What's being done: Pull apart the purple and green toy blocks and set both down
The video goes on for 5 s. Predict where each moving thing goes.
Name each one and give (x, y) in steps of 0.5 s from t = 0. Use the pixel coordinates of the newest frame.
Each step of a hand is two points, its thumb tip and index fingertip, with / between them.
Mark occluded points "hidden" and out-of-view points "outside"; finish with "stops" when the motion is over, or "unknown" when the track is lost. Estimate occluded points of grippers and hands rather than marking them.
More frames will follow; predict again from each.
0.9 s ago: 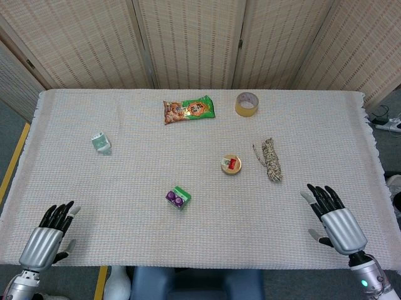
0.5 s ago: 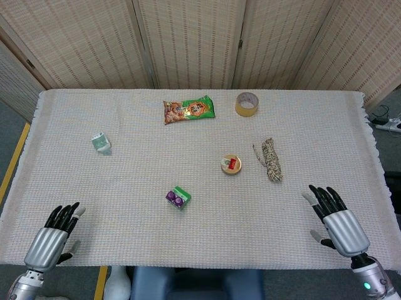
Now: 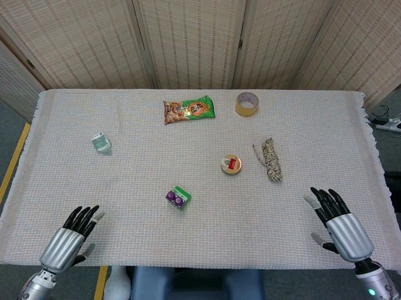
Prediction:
purple toy block: (175, 199) (175, 199) (175, 199) (175, 199) (175, 200) (175, 202) (176, 203) (182, 216) (182, 209) (183, 207) (186, 208)
green toy block: (180, 197) (180, 197) (180, 197) (180, 197) (180, 198) (181, 198) (184, 197) (192, 208) (191, 203) (193, 203) (197, 205)
left robot hand: (94, 244)/(103, 213) (141, 233)/(152, 217) (165, 219)/(174, 200) (172, 214)/(183, 200) (173, 213)/(184, 199) (172, 211)/(182, 196) (175, 210)/(183, 196) (182, 224)/(188, 208) (184, 216)/(188, 201) (186, 215)/(190, 200) (190, 216)/(193, 200)
right robot hand: (312, 234)/(305, 196) (312, 234)/(305, 196) (315, 231)/(310, 192) (317, 228)/(314, 188) (318, 226)/(314, 186) (316, 227)/(311, 187) (307, 229)/(301, 189) (272, 231)/(265, 190) (247, 232)/(243, 190) (234, 225)/(233, 182) (217, 226)/(216, 184)

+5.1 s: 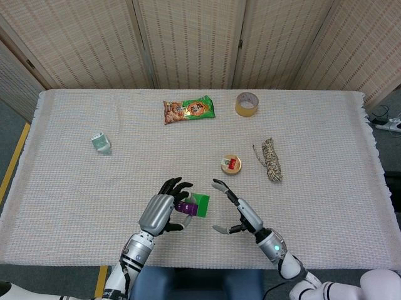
purple toy block: (187, 208) (190, 211) (193, 214) (194, 213) (190, 208) (177, 196) (159, 193) (155, 197) (159, 200) (165, 202) (166, 202)
green toy block: (198, 205) (201, 208) (206, 211) (207, 209) (210, 207) (224, 204) (241, 205) (256, 204) (259, 203) (261, 198) (262, 196)
left robot hand: (190, 216)/(194, 200) (194, 219)/(197, 202) (196, 222)/(200, 206) (196, 221)/(200, 205) (192, 216)/(196, 201) (180, 204)/(182, 188) (162, 201)/(164, 186) (157, 204)/(158, 189) (158, 208)/(161, 185) (159, 211)/(163, 180) (149, 215)/(158, 182)
right robot hand: (213, 227)/(212, 184) (199, 224)/(196, 186) (200, 224)/(198, 196) (203, 222)/(200, 197) (206, 219)/(204, 195) (214, 213)/(218, 195) (232, 212)/(236, 195) (250, 212)/(251, 195) (258, 215)/(252, 191) (260, 215)/(250, 183) (278, 218)/(267, 181)

